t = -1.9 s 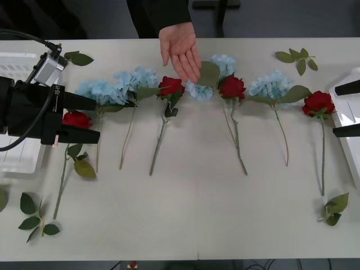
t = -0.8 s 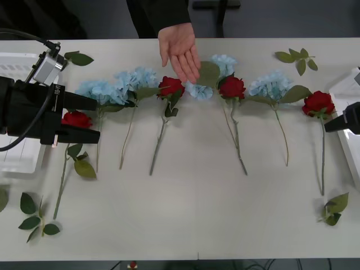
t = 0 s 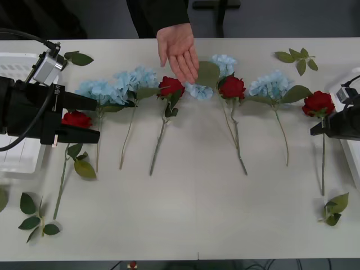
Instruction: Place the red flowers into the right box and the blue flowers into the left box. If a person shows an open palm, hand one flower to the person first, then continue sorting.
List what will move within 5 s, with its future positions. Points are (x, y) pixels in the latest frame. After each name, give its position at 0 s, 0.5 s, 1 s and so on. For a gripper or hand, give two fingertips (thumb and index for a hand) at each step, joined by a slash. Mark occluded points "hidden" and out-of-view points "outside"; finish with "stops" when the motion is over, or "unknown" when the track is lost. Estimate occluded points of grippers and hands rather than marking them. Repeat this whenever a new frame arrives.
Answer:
red rose: (321, 134) (321, 134) (321, 134) (319, 133) (323, 107) (311, 59) (267, 17) (246, 2) (241, 1) hidden hidden
human hand: (162, 66)/(184, 83) (161, 67)/(183, 83) (161, 67)/(182, 84) (160, 68)/(181, 84) (159, 68)/(180, 85) (158, 68)/(179, 85) (159, 67)/(177, 85) (214, 41)/(218, 56) (232, 35)/(235, 49) (224, 16)/(228, 23) outside
robot's right gripper: (313, 132)/(342, 135) (307, 136)/(335, 140) (312, 137)/(329, 140) (321, 139)/(321, 139) (318, 123)/(318, 123) (320, 62)/(320, 62) (271, 8)/(272, 8) outside outside outside (239, 25)/(260, 1)

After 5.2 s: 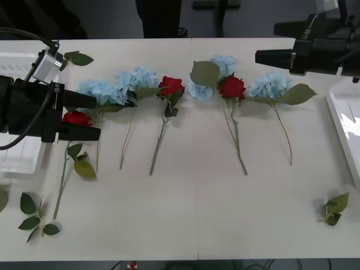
red rose with leaves: (74, 156) (74, 156) (74, 156) (74, 156) (74, 156) (74, 156) (74, 157) (74, 139) (74, 116) (101, 94) (147, 72)
blue hydrangea: (278, 108) (278, 108) (278, 108) (278, 108) (278, 108) (278, 108) (281, 110) (282, 105) (282, 98) stops
robot's left gripper: (98, 133)/(95, 105) (86, 118)/(69, 101) (62, 131)/(33, 126) (71, 139)/(42, 133) (81, 131)/(53, 124) (83, 136)/(57, 128) (79, 146)/(64, 142) (71, 138)/(71, 138) (64, 108)/(63, 108) (95, 77)/(95, 77) (148, 61)/(148, 61)
robot's right gripper: (257, 52)/(273, 28) (279, 92)/(301, 89) (269, 118)/(299, 126) (265, 112)/(293, 119) (265, 116)/(293, 122) (266, 125)/(289, 127) (275, 126)/(275, 126) (281, 113)/(281, 113) (300, 89)/(304, 90) (281, 90)/(308, 88) (281, 84)/(297, 78)

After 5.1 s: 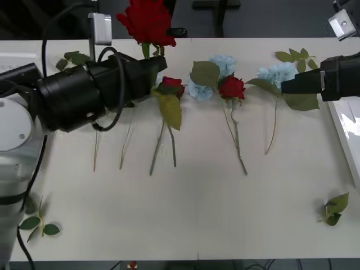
red rose with leaves: (156, 67) (191, 52) (197, 49) (197, 49) (197, 49) (198, 50) (244, 50) (301, 49) (358, 48) hidden hidden
robot's left gripper: (162, 60)/(161, 60) (196, 40)/(196, 40) (203, 37)/(203, 37) (203, 37)/(203, 37) (203, 37)/(203, 37) (203, 37)/(203, 37) (212, 45)/(192, 46) (156, 95)/(141, 89) (108, 122)/(88, 115) (78, 133)/(47, 131) (93, 123)/(64, 122)
robot's right gripper: (283, 85)/(295, 78) (276, 104)/(279, 88) (231, 110)/(240, 95) (209, 118)/(220, 102) (198, 113)/(204, 104) (206, 104)/(206, 104) (206, 104)/(206, 104) (265, 89)/(265, 89) outside outside outside

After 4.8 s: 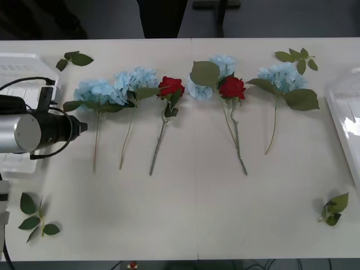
blue hydrangea: (281, 100) (281, 100) (281, 100) (281, 100) (281, 100) (281, 100) (281, 100) (280, 99) (276, 67) (259, 35) (236, 29)
blue hydrangea: (97, 116) (97, 116) (97, 116) (83, 109) (47, 93) (12, 76) (2, 91) (3, 109) (7, 115) stops
human hand: outside outside outside outside outside outside outside outside outside (165, 50)/(192, 65) (157, 81)/(179, 101)
robot's left gripper: (84, 126)/(53, 126) (103, 117)/(74, 114) (110, 113)/(87, 110) (102, 118)/(102, 118) (90, 107)/(90, 107) (10, 85)/(10, 85) outside outside (9, 105)/outside (38, 75)/(9, 77) (113, 73)/(90, 75)
robot's right gripper: outside outside outside (339, 111)/outside (272, 114)/(302, 113) (250, 118)/(277, 120) (253, 119)/(280, 122) (258, 123)/(268, 123) (265, 102)/(265, 102) (238, 69)/(238, 69) (226, 68)/(226, 68)

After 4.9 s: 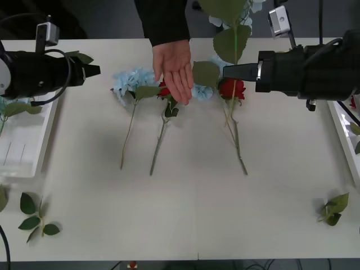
blue hydrangea: (232, 34) (253, 11) (233, 4) (229, 3) (226, 3) (221, 4) (217, 5) (205, 1) hidden hidden hidden
human hand: (157, 80)/(179, 101) (157, 81)/(180, 101) (163, 80)/(182, 99) (216, 52)/(221, 68) (229, 47)/(233, 62) (226, 49)/(230, 64) (220, 52)/(226, 67) (210, 20)/(215, 36) outside outside outside
robot's left gripper: (99, 70)/(75, 72) (153, 81)/(136, 77) (152, 102)/(137, 93) (152, 102)/(136, 93) (152, 102)/(136, 93) (152, 102)/(136, 93) (152, 102)/(137, 93) (152, 102)/(137, 93) (152, 102)/(137, 93) (148, 105)/(131, 95) (122, 116)/(99, 109)
robot's right gripper: (223, 70)/(223, 70) (237, 41)/(237, 41) (217, 15)/(217, 15) (216, 16)/(216, 16) (215, 17)/(217, 15) (206, 32)/(225, 1) (205, 33)/outside (219, 41)/(237, 7) (263, 90)/(275, 66) (256, 104)/(280, 102) (249, 104)/(278, 104)

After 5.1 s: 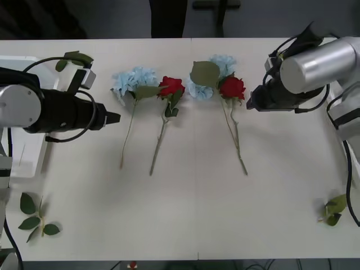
blue hydrangea: (135, 107) (135, 107) (135, 107) (137, 108) (121, 92) (75, 71) (22, 87) (1, 95) (2, 100) (2, 104) (2, 104)
red rose: (233, 116) (233, 116) (233, 116) (233, 116) (233, 116) (234, 116) (237, 116) (244, 103) (254, 81) (264, 59) (269, 45)
robot's left gripper: (118, 117)/(93, 111) (134, 109)/(108, 105) (151, 112)/(127, 104) (143, 118)/(135, 114) (132, 106)/(132, 106) (41, 68)/(41, 68) outside outside outside (0, 122)/outside (42, 93)/(18, 87)
robot's right gripper: (249, 106)/(279, 105) (234, 115)/(263, 115) (230, 119)/(258, 117) (224, 123)/(252, 121) (224, 124)/(251, 122) (229, 124)/(239, 124) (230, 121)/(234, 120) (235, 122)/(235, 122) (252, 89)/(252, 89) (257, 64)/(258, 64) (272, 47)/(272, 47)

